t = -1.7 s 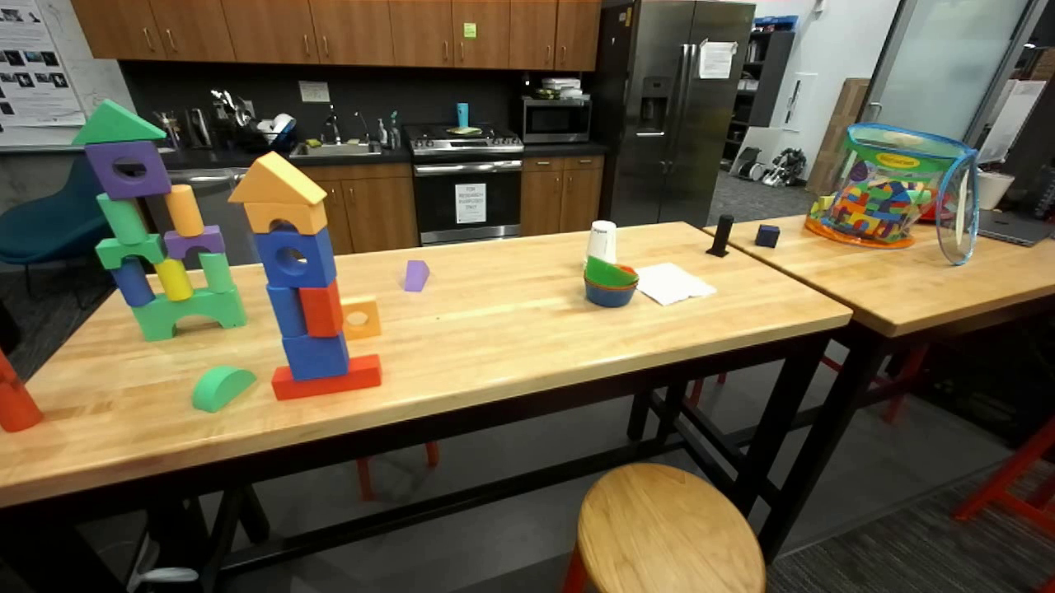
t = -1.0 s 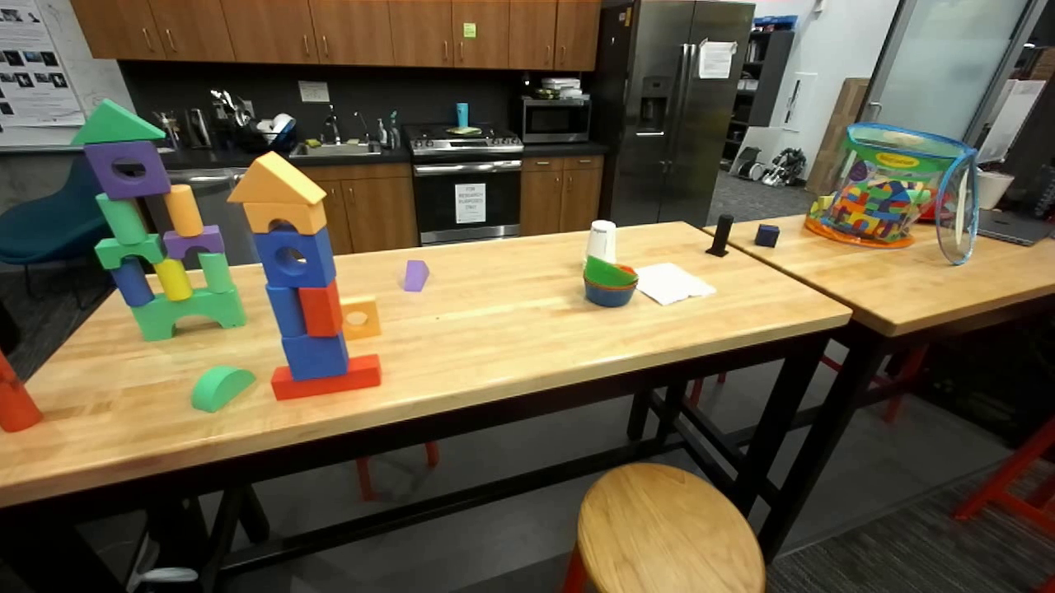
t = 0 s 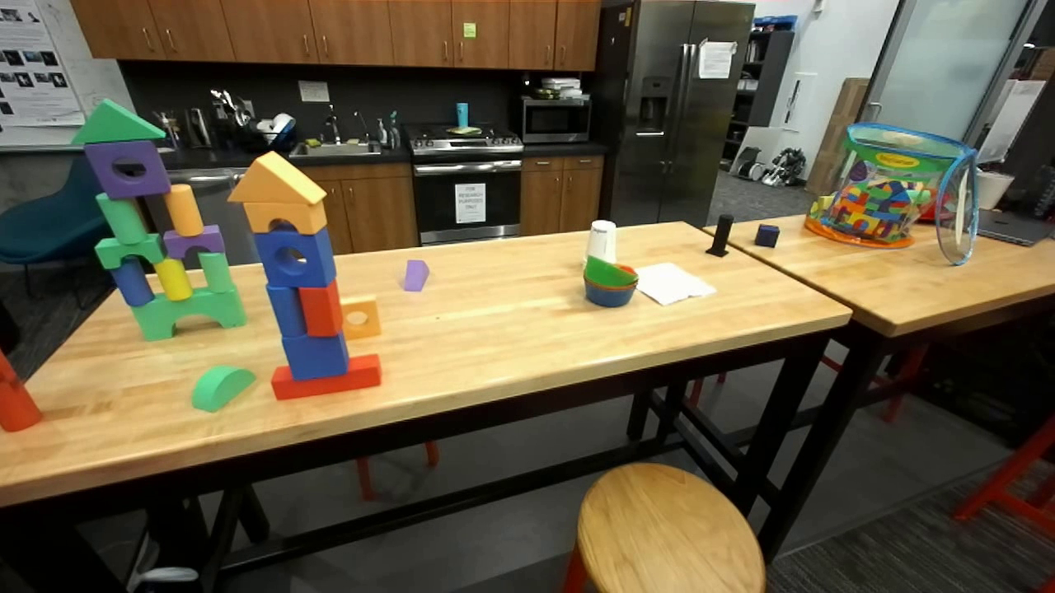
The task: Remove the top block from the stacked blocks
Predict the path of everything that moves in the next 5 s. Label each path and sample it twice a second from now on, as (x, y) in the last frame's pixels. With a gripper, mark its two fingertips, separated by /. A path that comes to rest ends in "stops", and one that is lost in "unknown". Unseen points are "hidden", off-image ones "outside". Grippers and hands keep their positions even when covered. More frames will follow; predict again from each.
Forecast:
gripper: outside outside outside outside outside outside outside outside/(5, 32) outside/(21, 42) (28, 75)/(74, 55) (78, 119)/(120, 95)

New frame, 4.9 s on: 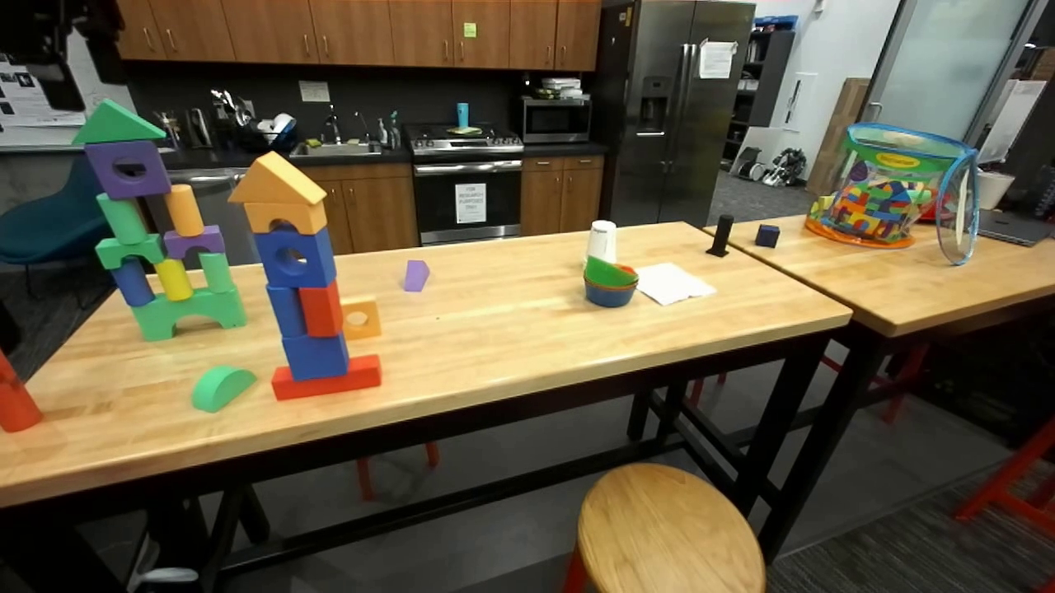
gripper: (72, 112)/(115, 88) (88, 127)/(132, 102) (102, 134)/(154, 109) (100, 138)/(152, 114) (109, 141)/(167, 121) (172, 145)/(228, 128) (197, 155)/(250, 142) (209, 162)/(257, 149) (224, 173)/(270, 160) stops

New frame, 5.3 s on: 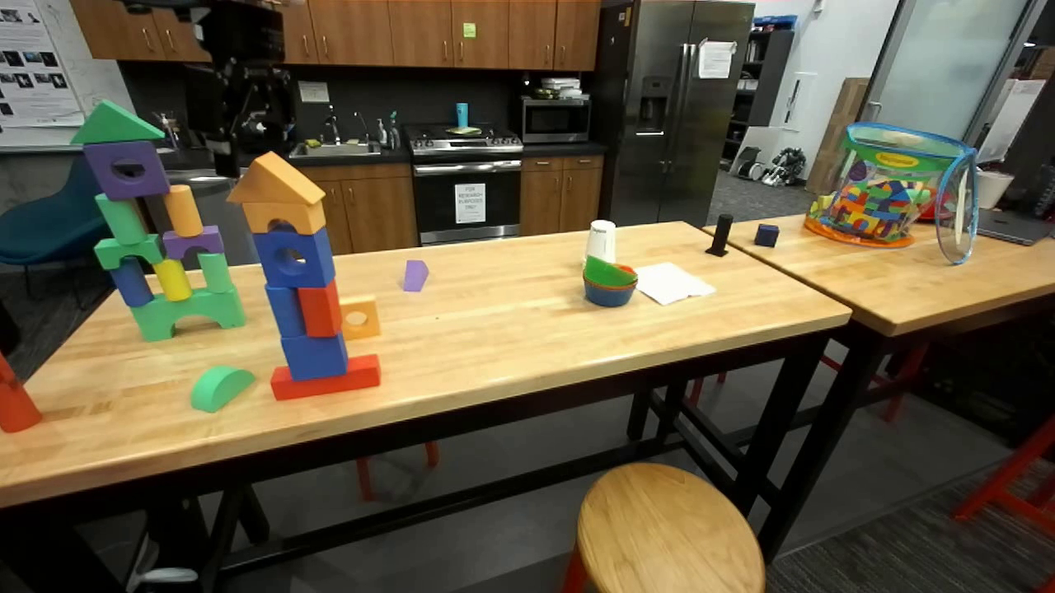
orange triangular block: (275, 181) (274, 183) (272, 177) (270, 170) (231, 87) (198, 24) (201, 56) (213, 80) (223, 115) (221, 140) (222, 145)
gripper: (230, 177)/(274, 164) (239, 184)/(270, 174) (246, 185)/(264, 179) (245, 174)/(263, 167) (210, 59)/(225, 55) (170, 25)/(182, 21) (176, 60)/(186, 57) (195, 82)/(202, 76) (206, 120)/(211, 113) (205, 143)/(207, 137) (206, 148)/(208, 141)

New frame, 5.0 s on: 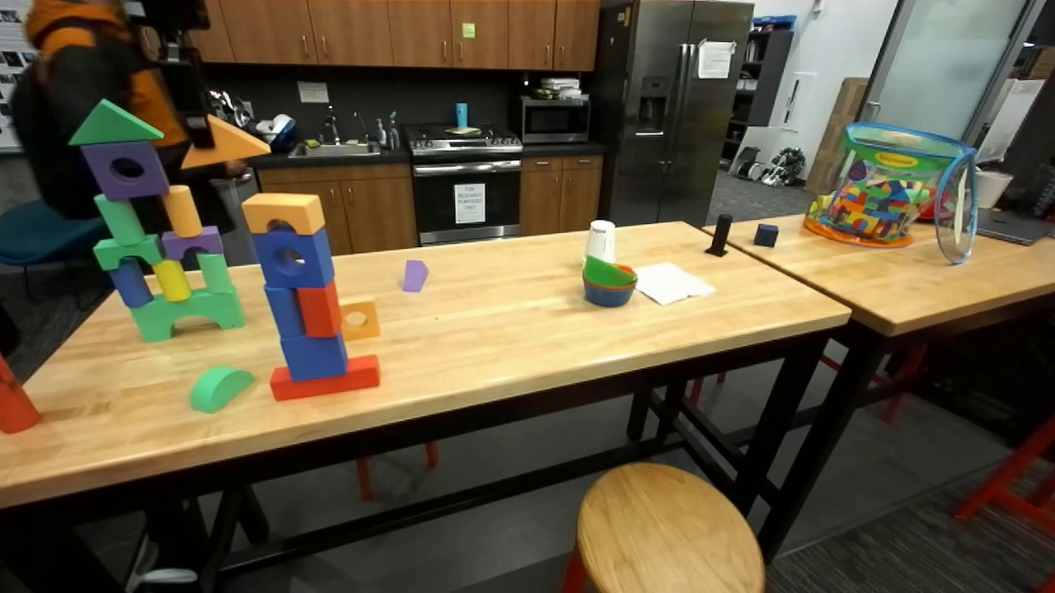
orange triangular block: (222, 145) (227, 153) (241, 175) (242, 179) (245, 184) (243, 193) (237, 204) (246, 214) (249, 219) (247, 247) (255, 267)
gripper: (206, 148)/(208, 141) (212, 155)/(212, 149) (230, 176)/(222, 174) (233, 180)/(224, 178) (237, 184)/(226, 183) (237, 193)/(224, 192) (228, 205)/(214, 204) (243, 216)/(229, 216) (243, 218)/(229, 217) (244, 250)/(229, 250) (253, 269)/(235, 271)

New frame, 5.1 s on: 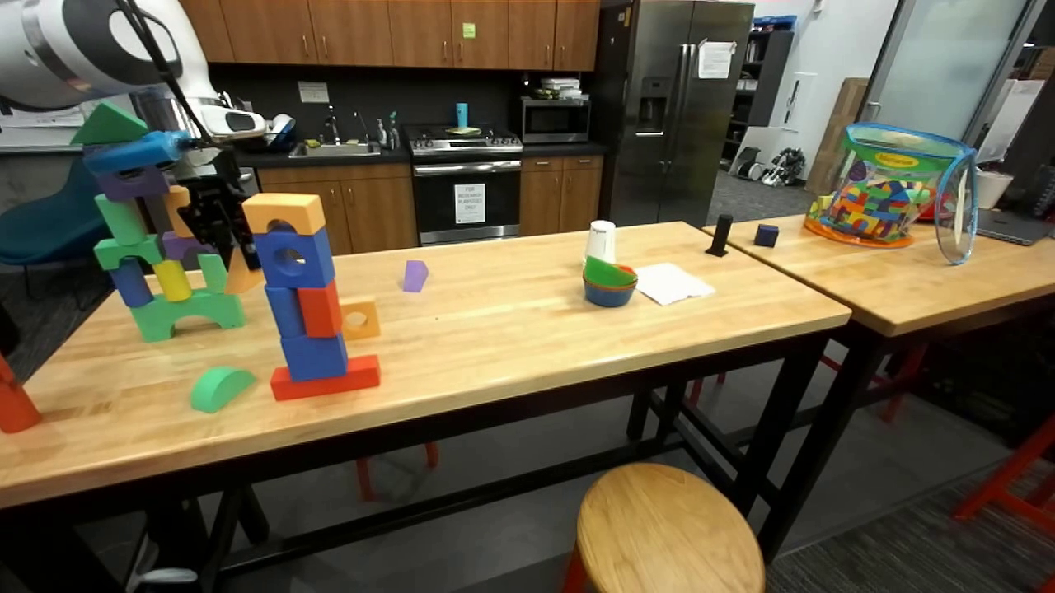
orange triangular block: (257, 269) (265, 282) (264, 292) (275, 320) (287, 349) stops
gripper: (256, 270)/(237, 272) (265, 284)/(244, 286) (264, 293)/(243, 293) (264, 293)/(239, 293) (270, 291)/(230, 292) (271, 283)/(224, 284) (264, 239)/(215, 244) (251, 206)/(201, 214) (224, 199)/(165, 213) (173, 223)/(100, 241) (157, 269)/(79, 285)

